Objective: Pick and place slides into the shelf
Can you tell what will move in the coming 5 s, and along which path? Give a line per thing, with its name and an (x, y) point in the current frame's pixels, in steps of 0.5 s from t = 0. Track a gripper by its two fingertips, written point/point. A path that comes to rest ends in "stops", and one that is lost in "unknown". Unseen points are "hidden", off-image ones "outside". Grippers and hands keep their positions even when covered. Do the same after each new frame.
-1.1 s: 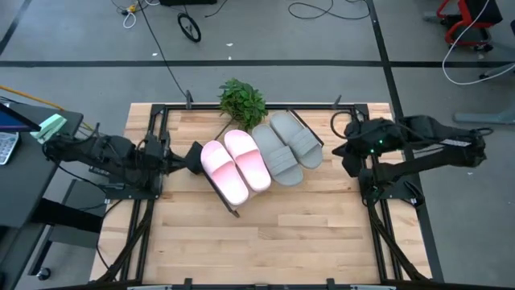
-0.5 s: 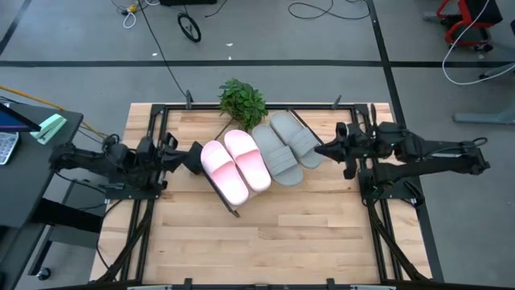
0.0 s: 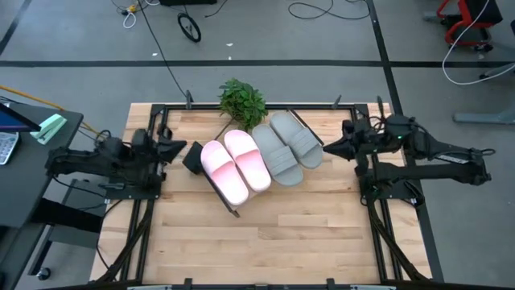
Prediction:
robot's left gripper: (188, 144)/(188, 144) (193, 151)/(193, 151) (188, 150)/(188, 151) (190, 156)/(190, 156) (198, 170)/(198, 170) (200, 176)/(200, 176) stops
robot's right gripper: (321, 150)/(321, 150) (326, 143)/(326, 143) (328, 139)/(328, 139) (328, 136)/(328, 136) (327, 136)/(327, 136) (331, 139)/(331, 139) (355, 136)/(355, 135) (340, 141)/(340, 141) (334, 157)/(334, 157) (329, 166)/(329, 166) (323, 164)/(323, 164)

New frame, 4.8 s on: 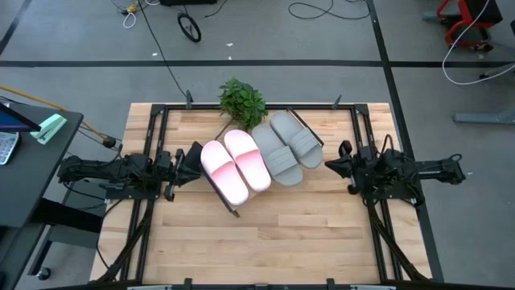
robot's right gripper: (325, 164)/(325, 164) (320, 167)/(320, 167) (320, 168)/(320, 167) (321, 167)/(321, 166) (321, 166)/(321, 165) (324, 149)/(324, 149) stops

